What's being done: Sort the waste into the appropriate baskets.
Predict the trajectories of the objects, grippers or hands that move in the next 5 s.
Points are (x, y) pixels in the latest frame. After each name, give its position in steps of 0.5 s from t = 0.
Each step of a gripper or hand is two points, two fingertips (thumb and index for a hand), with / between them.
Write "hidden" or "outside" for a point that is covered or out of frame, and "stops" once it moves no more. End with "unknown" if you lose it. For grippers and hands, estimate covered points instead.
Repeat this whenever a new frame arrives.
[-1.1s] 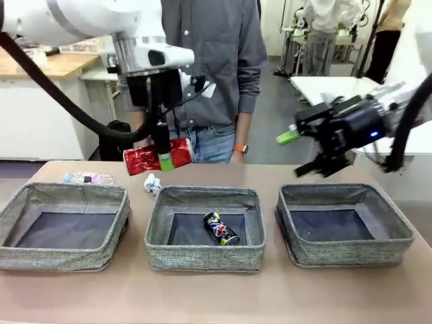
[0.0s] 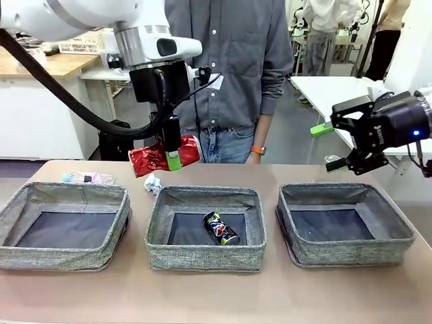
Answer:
crushed red soda can: (165, 156) (173, 149) (182, 142) (190, 136) (198, 129) (200, 104) (202, 74) (202, 52) (204, 56) stops
hand on the left: outside outside outside outside (173, 169)/(169, 180) (173, 169)/(169, 180) (173, 169)/(169, 180) (173, 169)/(169, 180) (173, 169)/(168, 180) (176, 168)/(171, 179) (192, 158)/(183, 174)
robot's left gripper: (178, 167)/(175, 164) (200, 148)/(192, 146) (213, 136)/(203, 136) (213, 136)/(203, 136) (220, 133)/(209, 134) (221, 112)/(205, 114) (227, 73)/(208, 76) (229, 62)/(210, 65) stops

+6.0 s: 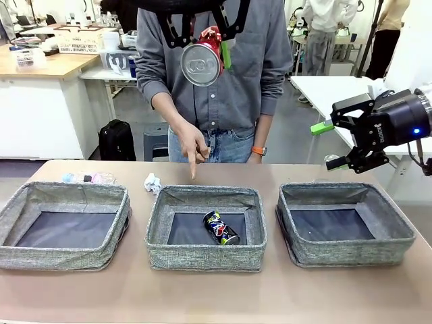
crushed red soda can: (204, 56) (203, 102) (197, 170) (196, 193) (195, 205) (193, 225) stops
crushed black Pepsi can: (221, 229) (221, 229) (221, 229) (221, 229) (225, 227) (232, 225) stops
hand on the left: (206, 156)/(193, 178) (205, 156)/(193, 178) (204, 156)/(193, 177) (204, 156)/(193, 177) (204, 156)/(193, 177) (204, 154)/(193, 175) (192, 153)/(181, 167) (167, 159)/(159, 165) (156, 167)/(151, 177) (156, 168)/(151, 178) (163, 169)/(158, 178)
hand on the right: (245, 171)/(249, 182) (244, 172)/(248, 182) (244, 172)/(248, 182) (244, 172)/(248, 182) (244, 172)/(248, 182) (243, 171)/(247, 181) (241, 171)/(245, 181) (234, 169)/(238, 179) (224, 168)/(228, 178) (226, 169)/(230, 179) (233, 171)/(237, 181)
robot's left gripper: (230, 63)/(211, 66) (228, 98)/(211, 100) (212, 176)/(199, 178) (212, 196)/(200, 198) (220, 186)/(186, 191) (221, 184)/(185, 190) (222, 172)/(185, 180) (179, 110)/(151, 134) (93, 97)/(81, 135) (112, 141)/(99, 177) (99, 130)/(87, 167)

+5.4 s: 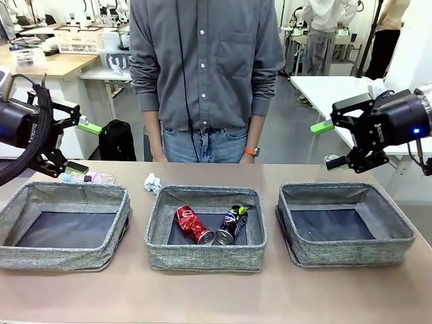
hand on the left: (169, 169)/(164, 179) (178, 153)/(177, 161) (128, 147)/(103, 163) (128, 149)/(105, 165) stops
robot's left gripper: (99, 133)/(88, 169) (99, 133)/(88, 169) (99, 133)/(88, 169) (99, 133)/(88, 169) (100, 133)/(87, 169) (85, 131)/(56, 144) (82, 136)/(51, 145) (82, 136)/(51, 145) (82, 138)/(50, 146) (82, 145)/(54, 144) (76, 145)/(68, 129)

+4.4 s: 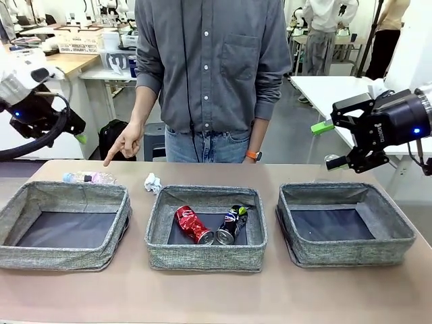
hand on the left: (128, 150)/(105, 165) (130, 150)/(106, 165) (131, 149)/(107, 165) (131, 149)/(108, 165) (132, 149)/(109, 164) (132, 148)/(109, 164) (134, 149)/(111, 165) stops
robot's left gripper: (84, 142)/(54, 145) (76, 144)/(63, 129) (71, 151)/(67, 137) (71, 163)/(81, 147) (74, 167)/(86, 150) (75, 165)/(87, 148) (81, 177)/(95, 161) (80, 183)/(95, 170) (83, 188)/(98, 175) (86, 193)/(99, 180) (88, 191)/(96, 183)

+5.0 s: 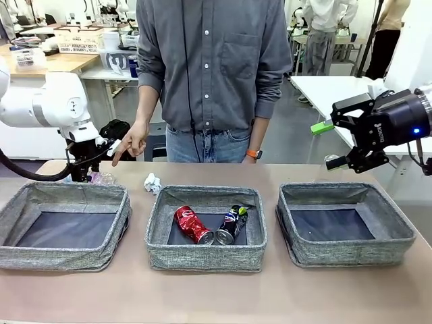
clear plastic bottle with blue cap: (90, 179) (90, 177) (90, 175) (86, 169) (56, 143) (20, 139) (45, 138) (108, 134) (172, 124) (173, 103) (168, 98)
hand on the left: (136, 150)/(113, 166) (136, 149)/(115, 165) (137, 148)/(116, 164) (142, 145)/(124, 159) (158, 157)/(150, 166) (151, 166)/(145, 175) (150, 167)/(144, 177) (156, 167)/(150, 176) (162, 166)/(156, 176) (168, 167)/(162, 177) (170, 168)/(164, 178)
hand on the right: (240, 174)/(244, 184) (239, 174)/(243, 184) (238, 174)/(242, 184) (237, 173)/(241, 183) (231, 172)/(235, 182) (225, 171)/(229, 181) (224, 170)/(228, 180) (228, 170)/(232, 180) (232, 170)/(236, 180) (236, 170)/(240, 180) (238, 170)/(242, 180)
robot's left gripper: (88, 191)/(96, 183) (89, 188)/(94, 183) (92, 188)/(93, 187) (91, 183)/(91, 183) (57, 160)/(57, 160) (15, 160)/(16, 160) (18, 161)/(19, 161) (97, 156)/(97, 156) (185, 149)/(185, 149) (183, 118)/(183, 118) (186, 113)/(186, 113)

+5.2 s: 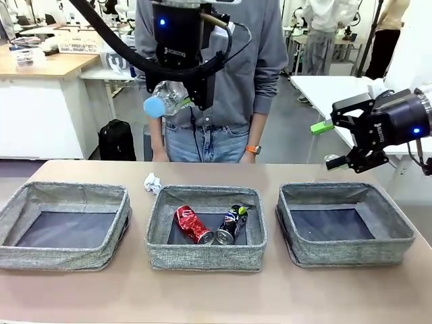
clear plastic bottle with blue cap: (170, 97) (180, 76) (191, 56) (201, 35) (201, 35) (200, 34) (200, 34) (200, 34) (200, 34) (250, 88) (299, 141)
hand on the right: (238, 170)/(242, 180) (238, 171)/(242, 181) (238, 171)/(242, 181) (238, 171)/(242, 182) (238, 171)/(242, 181) (237, 167)/(242, 175) (256, 153)/(268, 160) (290, 144)/(312, 156) (289, 154)/(315, 173) stops
robot's left gripper: (183, 115)/(182, 115) (181, 94)/(180, 94) (200, 67)/(199, 67) (215, 66)/(214, 66) (213, 65)/(213, 65) (213, 65)/(213, 65) (213, 65)/(213, 65) (213, 65)/(213, 65) (213, 65)/(213, 65) (240, 95)/(239, 95) (307, 160)/(306, 160)
robot's right gripper: (326, 166)/(312, 132) (326, 166)/(312, 132) (326, 166)/(312, 132) (326, 166)/(312, 132) (326, 166)/(312, 132) (326, 166)/(312, 132) (326, 166)/(312, 132) (326, 166)/(312, 132) (326, 166)/(312, 132) (374, 174)/(354, 143) outside

